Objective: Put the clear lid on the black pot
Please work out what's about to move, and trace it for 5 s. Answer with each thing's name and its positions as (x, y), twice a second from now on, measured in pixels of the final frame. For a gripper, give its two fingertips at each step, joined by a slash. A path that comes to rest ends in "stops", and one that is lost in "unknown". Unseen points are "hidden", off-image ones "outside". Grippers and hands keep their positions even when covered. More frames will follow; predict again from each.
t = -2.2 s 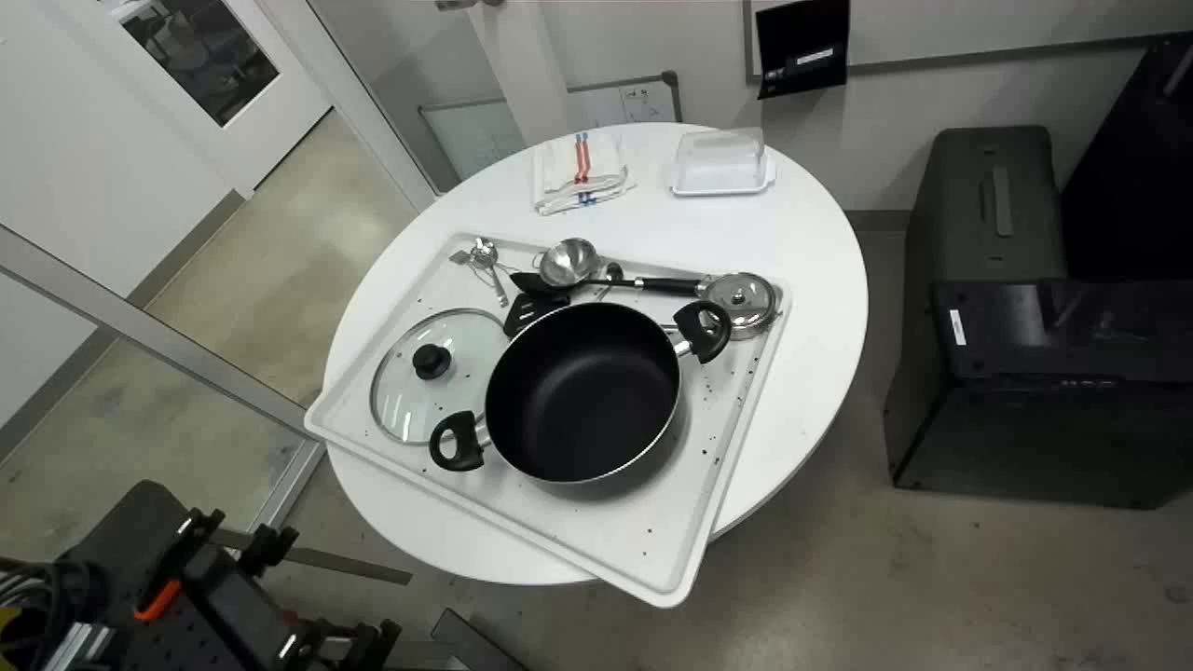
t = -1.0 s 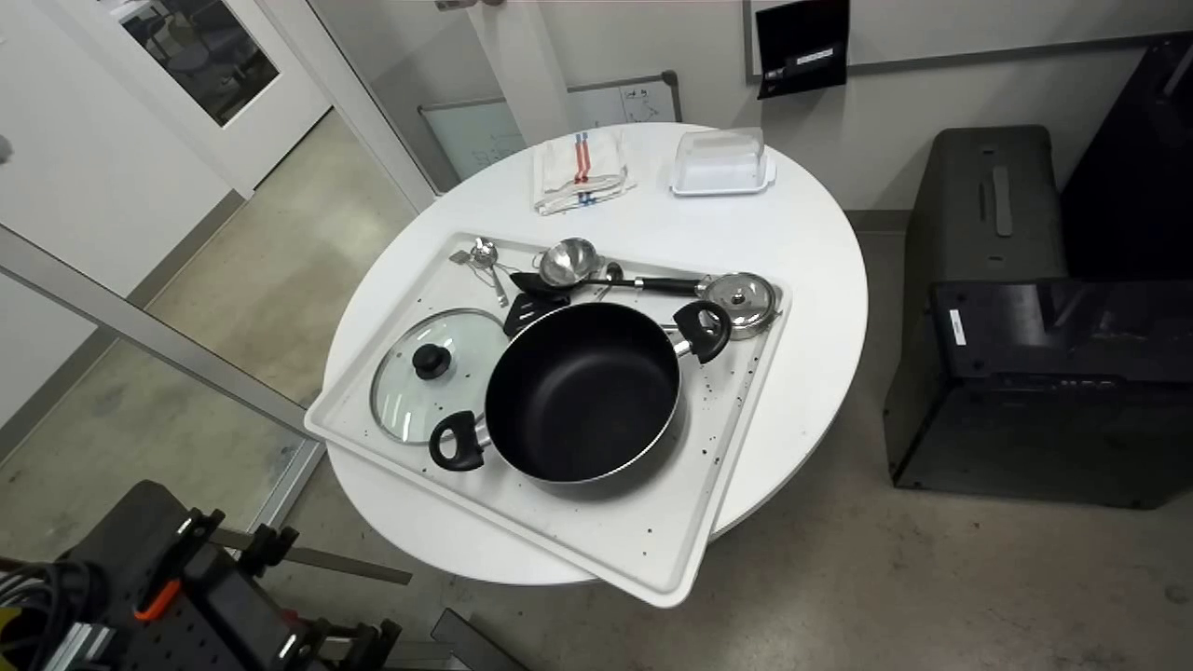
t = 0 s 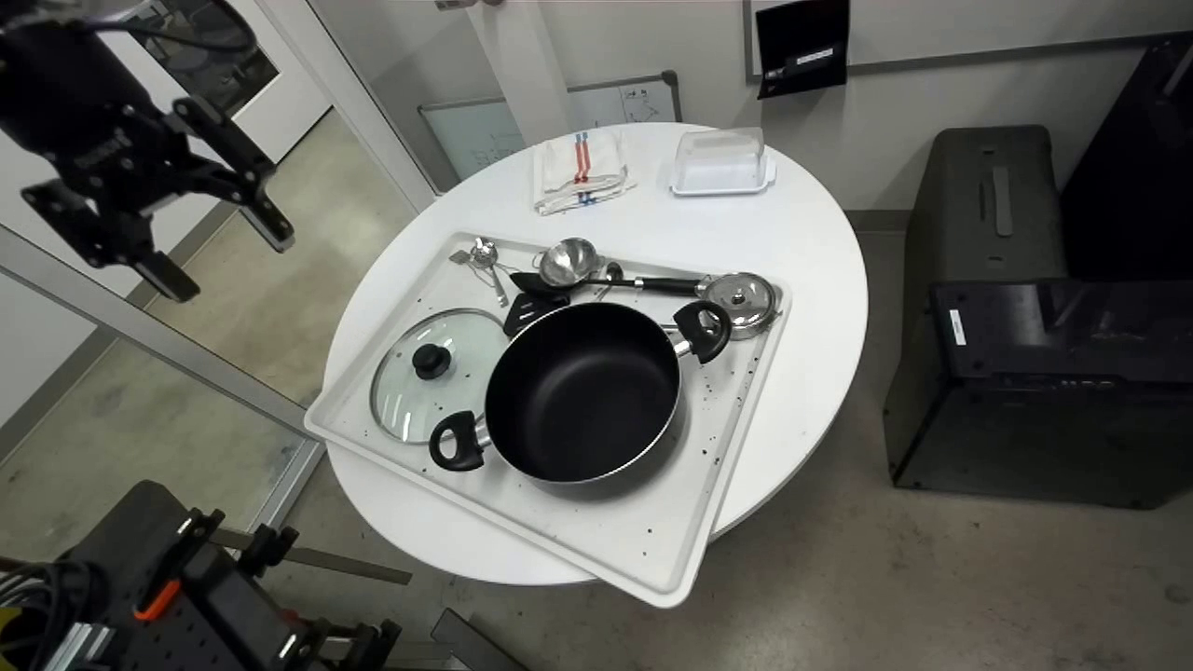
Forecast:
clear glass lid with black knob: (444, 375) (444, 375) (444, 375) (444, 375) (444, 375) (444, 375) (444, 375) (445, 372) (445, 367) (433, 364) (409, 343)
gripper: (288, 245)/(200, 293) (370, 287)/(296, 340) (406, 321)/(342, 371) (425, 343)/(369, 389) (423, 338)/(377, 381) (438, 330)/(398, 371) (451, 331)/(412, 370) (450, 344)/(427, 367) (449, 341)/(428, 362) (437, 339)/(416, 361) (408, 316)/(386, 340)

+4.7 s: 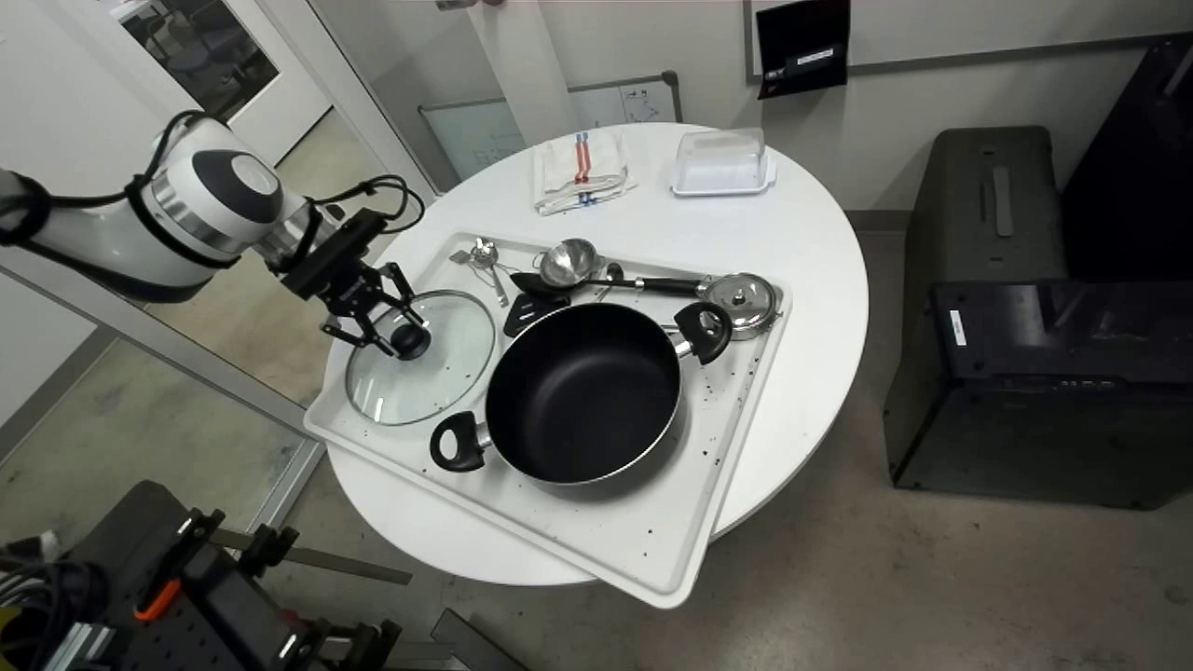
clear glass lid with black knob: (419, 356) (402, 332) (418, 308) (458, 314) (497, 320) (518, 330) (540, 339) (559, 350) (569, 365) (574, 374) (578, 384)
gripper: (423, 330)/(402, 353) (401, 303)/(379, 327) (417, 278)/(394, 304) (465, 277)/(438, 302) (498, 290)/(467, 313) (525, 300)/(491, 321) (549, 305)/(513, 326) (565, 318)/(528, 338) (578, 334)/(542, 353) (587, 343)/(551, 362) (589, 357)/(552, 375)

